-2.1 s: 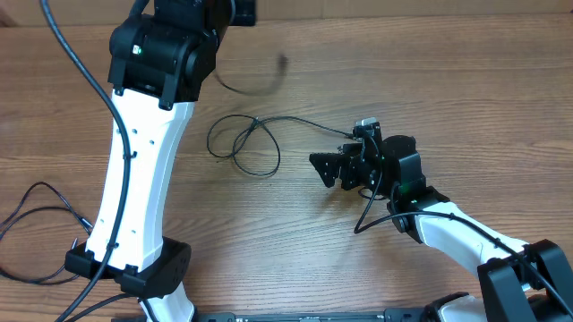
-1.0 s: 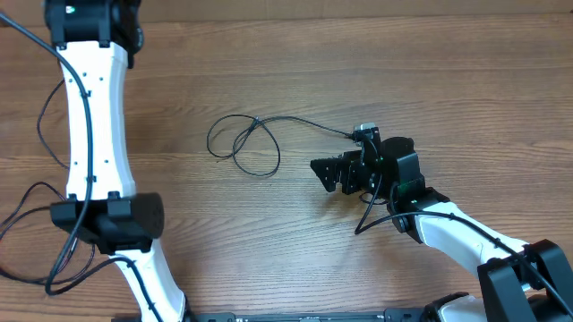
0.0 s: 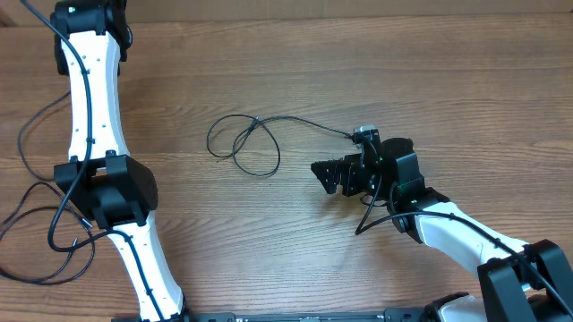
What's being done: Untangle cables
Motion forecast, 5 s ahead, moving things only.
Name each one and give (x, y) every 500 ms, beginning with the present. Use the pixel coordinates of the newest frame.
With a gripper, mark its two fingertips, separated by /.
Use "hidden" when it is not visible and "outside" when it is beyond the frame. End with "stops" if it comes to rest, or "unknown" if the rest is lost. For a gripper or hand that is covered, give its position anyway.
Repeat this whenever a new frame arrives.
black USB cable: (63, 132) (63, 122) (62, 112) (60, 112) (70, 121) (70, 121) (70, 121) (69, 121) (66, 121) (60, 120) (56, 119)
robot's left gripper: (73, 72)/(73, 72) (104, 76)/(104, 76) (85, 81)/(85, 81) (61, 72)/(80, 84) (54, 71)/(99, 87) (113, 101)/(151, 92) (159, 121)/(196, 117) (164, 143)/(200, 138) (131, 149)/(167, 140) (84, 161)/(119, 142) (47, 187)/(74, 155)

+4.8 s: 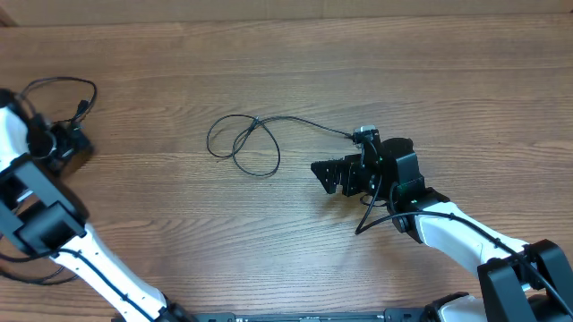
black USB cable: (56, 119) (56, 119) (56, 119) (56, 119) (56, 119) (56, 119) (56, 119) (56, 119) (56, 119) (54, 122) (44, 136)
black cable with silver plugs: (43, 236) (40, 245) (38, 252) (33, 270) stops
robot's left gripper: (59, 176)/(90, 149) (45, 188)/(71, 156) (46, 204)/(74, 172) (28, 235)/(52, 198) (23, 221)/(45, 184) (38, 149)/(62, 119) (48, 102)/(82, 78) (50, 92)/(87, 70) (66, 110)/(100, 90) (73, 124)/(106, 104) (56, 169)/(88, 143)

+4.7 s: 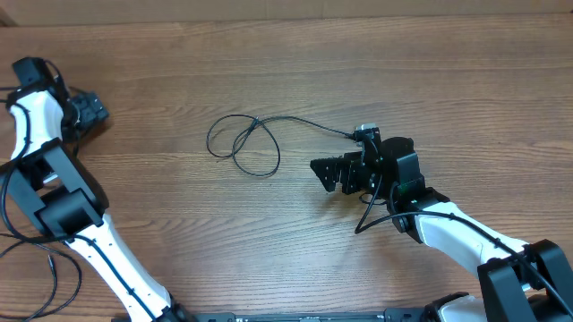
black USB cable: (52, 123) (38, 144) (24, 165) (13, 184) (13, 197) stops
robot's left gripper: (68, 138)/(102, 117) (42, 189)/(71, 158) (25, 202)/(51, 169) (38, 148)/(61, 118) (89, 65)/(135, 62) (216, 79)/(247, 108) (221, 110)/(247, 136) (216, 122)/(243, 145) (221, 128)/(241, 144) (219, 134)/(239, 149) (226, 138)/(226, 138)

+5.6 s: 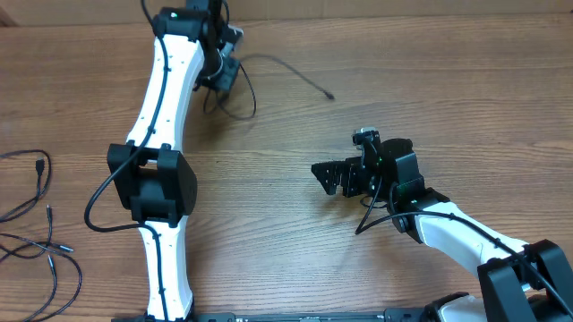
thin black looped cable: (251, 86) (209, 63) (150, 62) (91, 70) (51, 83) (52, 92) (55, 98) stops
robot's left gripper: (221, 81)/(221, 81) (188, 63)/(188, 63) (135, 64)/(136, 64) (78, 80)/(79, 80) (30, 83)/(30, 83) (55, 104)/(55, 104) (48, 127)/(74, 98) (29, 141)/(57, 108) outside/(2, 93) (43, 77)/(88, 61) (95, 98)/(134, 89)

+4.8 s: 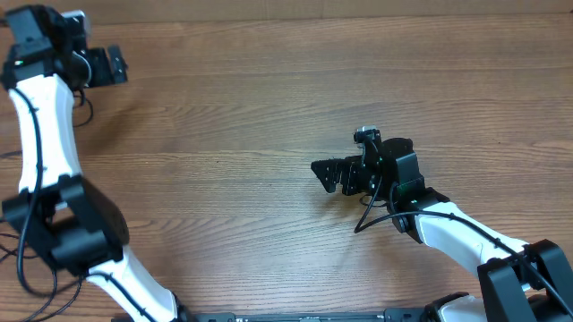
thin black looped cable: (55, 98) (55, 98) (50, 103) (47, 107) stops
robot's left gripper: (83, 76)/(126, 68) (92, 118)/(129, 107) (58, 142)/(96, 127) (49, 145)/(84, 128) (61, 118)/(98, 103) (108, 93)/(154, 89) (199, 92)/(243, 105) (235, 93)/(277, 113) stops
robot's right gripper: (314, 166)/(344, 160) (314, 166)/(344, 160) (314, 166)/(344, 160) (314, 166)/(344, 160) (314, 165)/(344, 159) (313, 154)/(346, 154) (339, 108)/(383, 112) stops

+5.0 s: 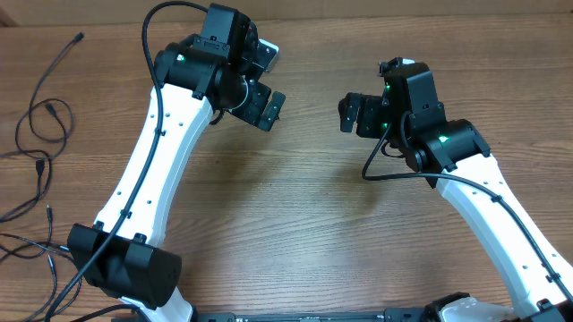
robot's left gripper: (235, 93)/(276, 113) (235, 93)/(276, 113) (237, 94)/(278, 114) (222, 67)/(272, 95) (187, 54)/(251, 89) (188, 68)/(250, 103) (167, 133)/(230, 161) (163, 146)/(228, 174) (158, 165)/(221, 189) (165, 180)/(225, 202) (162, 172)/(218, 189)

